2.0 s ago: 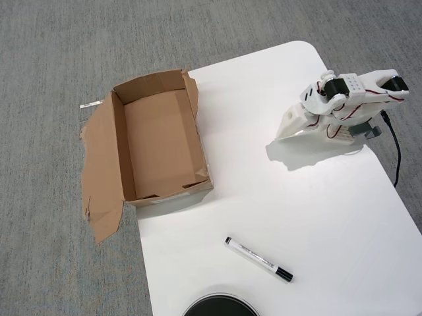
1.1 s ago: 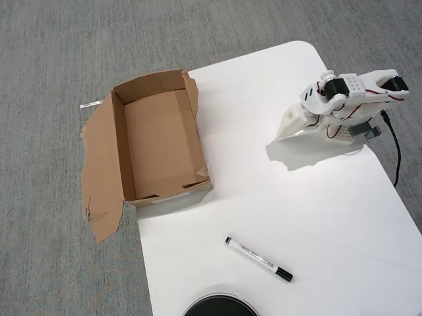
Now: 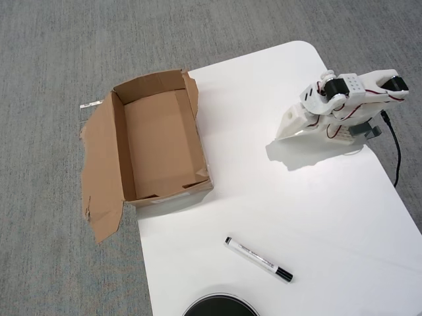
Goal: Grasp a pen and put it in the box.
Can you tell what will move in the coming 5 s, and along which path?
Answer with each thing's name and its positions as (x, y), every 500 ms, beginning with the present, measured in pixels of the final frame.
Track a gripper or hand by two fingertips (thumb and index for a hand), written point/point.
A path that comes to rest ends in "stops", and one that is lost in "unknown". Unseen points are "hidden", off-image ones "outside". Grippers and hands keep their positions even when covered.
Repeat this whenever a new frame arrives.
gripper: (279, 136)/(279, 136) (279, 136)/(279, 136) (279, 136)/(279, 136) (279, 136)/(279, 136) (279, 136)/(279, 136) (277, 134)/(277, 134) (272, 122)/(272, 122) (279, 111)/(279, 112) (281, 135)/(282, 135) (279, 176)/(279, 176) (284, 201)/(284, 201)

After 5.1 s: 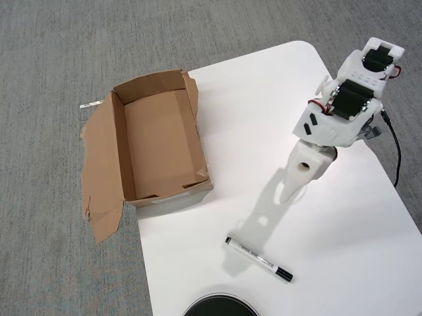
gripper: (283, 202)/(283, 202) (290, 221)/(291, 220) (281, 242)/(281, 241) (280, 249)/(280, 248) (282, 270)/(283, 270) (272, 288)/(273, 288) (268, 285)/(269, 285) (274, 260)/(275, 259) (279, 261)/(279, 260) (278, 261)/(278, 260) (293, 267)/(299, 247)

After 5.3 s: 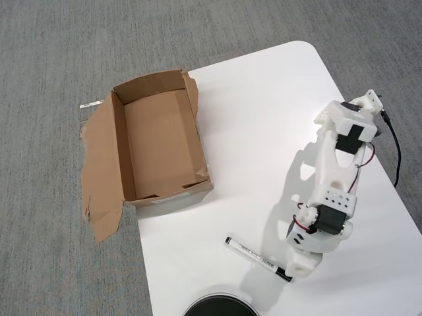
white marker pen with black cap: (259, 259) (259, 259) (262, 258) (303, 206) stops
human hand: outside outside (282, 275)/(290, 263) (318, 236)/(323, 222) outside outside outside outside outside outside outside
gripper: (291, 278)/(296, 258) (289, 284)/(294, 264) (289, 284)/(294, 264) (288, 283)/(293, 263) (291, 276)/(296, 256) (297, 221)/(305, 202) (291, 208)/(300, 191) (295, 190)/(306, 173) (301, 180)/(312, 163) (301, 186)/(311, 168) (304, 182)/(313, 166)

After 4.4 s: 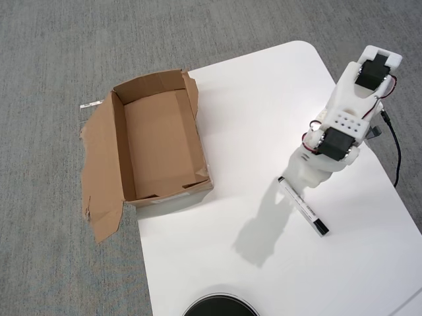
white marker pen with black cap: (303, 206) (303, 206) (303, 206) (303, 206) (303, 206) (307, 203) (305, 204) (306, 203) (303, 207) (288, 215) (256, 198)
gripper: (305, 180)/(315, 163) (302, 186)/(311, 170) (301, 187)/(309, 172) (298, 191)/(307, 176) (294, 207)/(301, 193) (294, 204)/(302, 189) (294, 203)/(302, 188) (296, 200)/(298, 196) (294, 205)/(296, 202) (275, 213)/(277, 210) (264, 215)/(267, 212)

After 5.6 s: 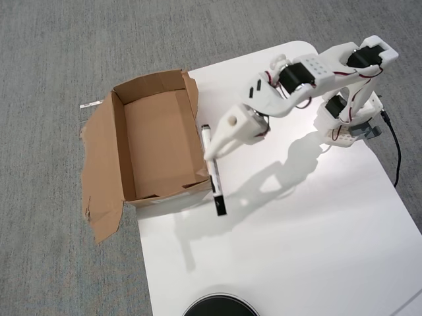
white marker pen with black cap: (214, 170) (192, 117) (174, 114) (171, 124) (173, 135) (175, 143) (172, 147) stops
gripper: (207, 162)/(211, 162) (184, 106)/(188, 107) (167, 111)/(171, 112) (167, 115)/(170, 116) (167, 122)/(174, 124) (170, 127)/(179, 128) (180, 118)/(188, 120) (205, 110)/(213, 113) (237, 113)/(244, 115) (259, 118)/(266, 118) (268, 131)/(275, 130)

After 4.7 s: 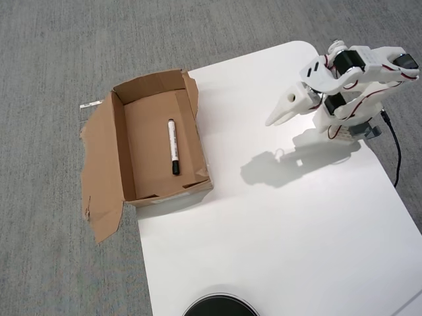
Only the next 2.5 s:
gripper: (264, 126)/(271, 126) (270, 134)/(277, 133) (273, 141)/(280, 141) (275, 140)/(283, 139) (280, 139)/(288, 139) (281, 139)/(281, 139)

